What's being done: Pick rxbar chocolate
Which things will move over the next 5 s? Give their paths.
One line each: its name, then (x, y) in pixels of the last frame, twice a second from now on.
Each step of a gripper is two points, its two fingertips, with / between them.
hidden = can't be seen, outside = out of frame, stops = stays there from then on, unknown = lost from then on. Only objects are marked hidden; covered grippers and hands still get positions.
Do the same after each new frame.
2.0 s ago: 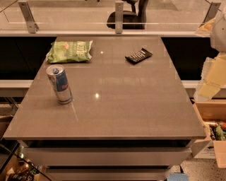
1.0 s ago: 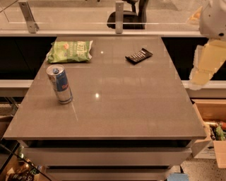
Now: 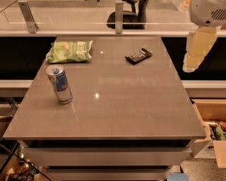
robot gripper with yellow fingers: (188, 70)/(180, 9) (182, 65)/(178, 6) (175, 60)/(172, 5) (169, 57)/(164, 7) (170, 55)/(160, 8) (170, 53)/(157, 8) (167, 50)/(153, 7) (163, 52)/(150, 11) (160, 54)/(146, 16) (157, 55)/(142, 21) (155, 56)/(138, 24)

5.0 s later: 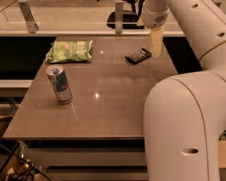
robot gripper with yellow fingers: (155, 56)/(138, 24) (153, 56)/(133, 26) (151, 57)/(131, 26) (151, 56)/(130, 27) (150, 58)/(130, 30) (150, 61)/(130, 34) (148, 64)/(129, 39) (147, 66)/(128, 43) (145, 65)/(130, 48) (144, 63)/(133, 51) (142, 61)/(135, 52)

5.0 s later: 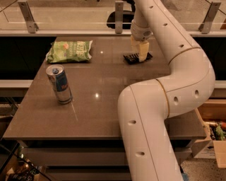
black chocolate RXBAR: (138, 58) (138, 58) (138, 58) (137, 55) (136, 49) (136, 38) (135, 33) (133, 28) (132, 28) (132, 29) (133, 27)
robot gripper with yellow fingers: (142, 61)/(135, 52) (142, 61)/(135, 52) (142, 61)/(135, 52) (141, 59)/(134, 50) (139, 53)/(133, 44) (139, 42)/(133, 33) (138, 36)/(132, 28) (136, 33)/(129, 23) (135, 33)/(128, 22) (136, 35)/(128, 24) (137, 34)/(130, 22)

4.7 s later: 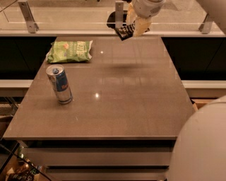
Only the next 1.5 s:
black chocolate RXBAR: (132, 30) (134, 26) (135, 23) (136, 22)
robot gripper with yellow fingers: (136, 36)/(128, 24) (138, 33)/(130, 20) (139, 31)/(132, 18) (140, 29)/(133, 16)

